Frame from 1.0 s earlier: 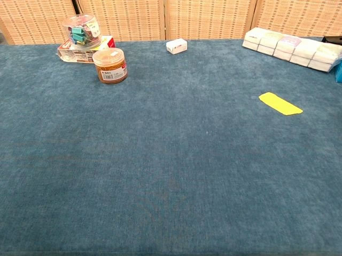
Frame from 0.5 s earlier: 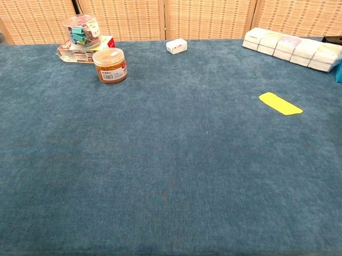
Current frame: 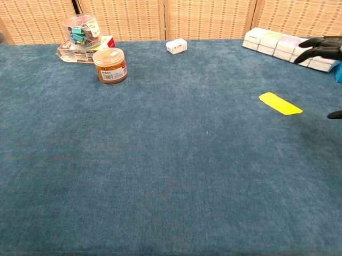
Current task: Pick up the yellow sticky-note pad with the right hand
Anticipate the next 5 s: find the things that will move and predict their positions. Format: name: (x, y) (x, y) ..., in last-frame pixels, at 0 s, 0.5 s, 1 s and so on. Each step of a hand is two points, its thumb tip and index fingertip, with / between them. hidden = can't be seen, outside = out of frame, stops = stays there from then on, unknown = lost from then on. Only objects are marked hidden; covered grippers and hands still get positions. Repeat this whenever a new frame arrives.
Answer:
yellow sticky note: (281, 104) (281, 104) (281, 104) (281, 104) (277, 102) (277, 101) (278, 102) (277, 99) (277, 101) (277, 101) (274, 97)
white and black robot hand: (328, 116)/(295, 62) (308, 115)/(276, 70) (299, 117)/(270, 77) (292, 116)/(263, 78) (288, 111)/(266, 75) (289, 103)/(268, 70) (287, 110)/(273, 87) (282, 97)/(275, 93) (283, 99)/(281, 97) (283, 99)/(281, 98) (275, 90)/(273, 89)

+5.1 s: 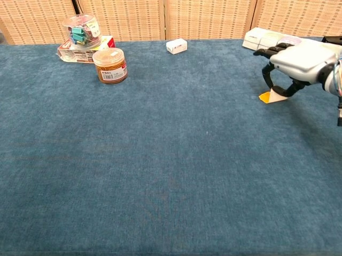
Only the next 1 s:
yellow sticky note: (274, 96) (266, 75) (279, 36)
white and black robot hand: (273, 87)/(271, 87) (268, 62)/(267, 61) (286, 20)/(282, 14)

